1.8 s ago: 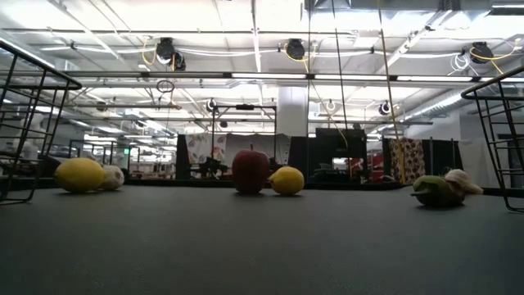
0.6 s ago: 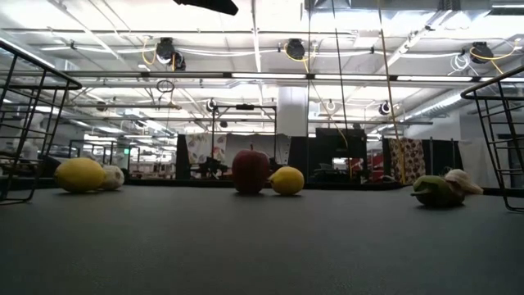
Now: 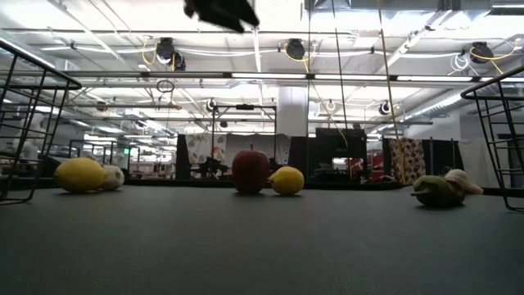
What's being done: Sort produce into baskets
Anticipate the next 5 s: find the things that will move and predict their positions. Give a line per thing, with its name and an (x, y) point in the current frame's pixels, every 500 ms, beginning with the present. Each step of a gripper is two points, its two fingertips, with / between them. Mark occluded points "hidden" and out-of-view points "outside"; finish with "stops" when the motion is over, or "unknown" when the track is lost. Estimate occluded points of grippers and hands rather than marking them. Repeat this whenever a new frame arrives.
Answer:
red apple: (251, 171) (251, 171) (251, 171) (251, 171) (251, 171) (251, 171) (285, 123) (328, 62) (388, 10) (488, 11) (517, 61)
left gripper: (242, 32)/(258, 25) (252, 111)/(266, 108) (253, 126)/(263, 125) (253, 141)/(261, 142) (253, 148)/(258, 149) (253, 150)/(257, 149) outside outside outside outside outside

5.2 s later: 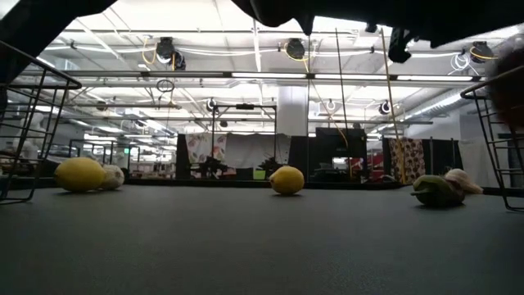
left gripper: outside outside (238, 55)/(241, 55) (178, 75)/(181, 75) (129, 100)/(137, 101) (115, 124)/(130, 129) (108, 145)/(125, 155) (105, 164)/(120, 173) stops
right gripper: outside outside outside outside (386, 4)/(382, 1) (375, 5)/(371, 2) (371, 9)/(367, 5) stops

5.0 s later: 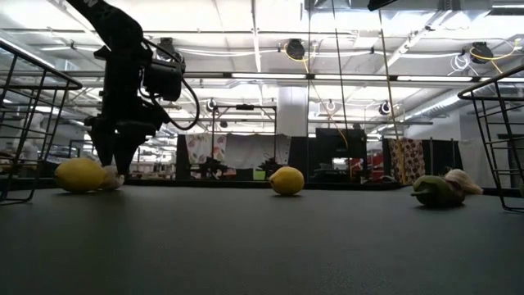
white garlic bulb: (110, 178) (110, 178) (110, 178) (110, 178) (109, 178) (106, 178) (104, 170) (103, 140) (95, 39) hidden hidden
left gripper: (106, 168)/(122, 175) (108, 167)/(121, 175) (109, 167)/(122, 175) (108, 168)/(124, 175) (105, 171)/(122, 179) (96, 182)/(109, 188) (100, 175)/(112, 180) (105, 147)/(113, 152) (88, 34)/(103, 38) outside outside

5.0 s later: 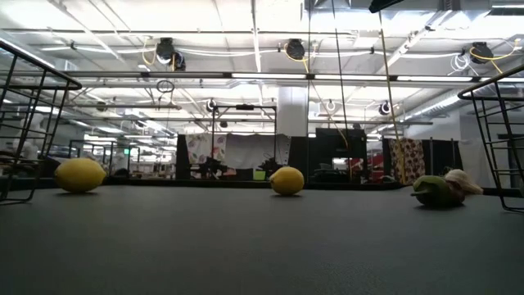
left gripper: outside outside (186, 8)/(202, 4) (188, 18)/(204, 16) (193, 26)/(208, 26) (206, 26)/(221, 23) stops
right gripper: (372, 12)/(368, 9) (388, 62)/(391, 59) (405, 110)/(413, 106) (424, 148)/(436, 144) (440, 179)/(454, 174) (442, 183)/(456, 178) (442, 185)/(457, 180) (442, 186)/(457, 180) (443, 187)/(459, 180) (445, 188)/(461, 181) (447, 190)/(461, 182)

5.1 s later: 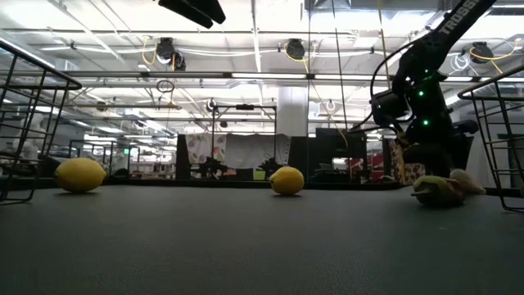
white garlic bulb: (464, 183) (464, 183) (461, 183) (430, 156) (355, 88) (281, 20) hidden (255, 1) (259, 2) stops
left gripper: (210, 28)/(223, 23) (210, 28)/(223, 23) (210, 28)/(223, 23) (205, 29)/(220, 22) (193, 30)/(212, 19) (182, 32)/(204, 16) outside (265, 23)/(266, 0) (264, 20)/(267, 0) (263, 17)/(268, 0) (264, 15)/(269, 0)
right gripper: (447, 190)/(461, 183) (449, 190)/(459, 184) (446, 190)/(457, 184) (418, 162)/(426, 155) (350, 95)/(353, 85) (282, 28)/(279, 14) outside (262, 0)/(263, 0) (265, 0)/(265, 0) stops

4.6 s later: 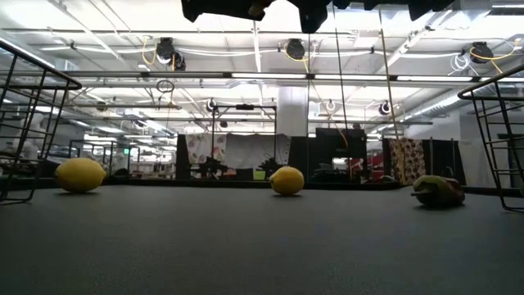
white garlic bulb: (260, 2) (260, 2) (259, 2) (214, 2) (70, 5) hidden hidden hidden hidden hidden hidden
left gripper: (264, 16)/(269, 0) (264, 15)/(269, 0) (262, 15)/(269, 0) (244, 16)/(258, 0) outside outside outside (72, 40)/(75, 38) (141, 38)/(145, 34) (158, 39)/(162, 36) (157, 39)/(161, 36)
right gripper: (266, 0)/(266, 0) (267, 0)/(267, 0) (267, 0)/(269, 0) (279, 0)/(280, 0) (292, 0)/(292, 0) (287, 0)/(287, 0) (283, 0)/(284, 0) (290, 73)/(292, 66) (278, 143)/(272, 138) (291, 183)/(279, 172) (292, 193)/(284, 182)

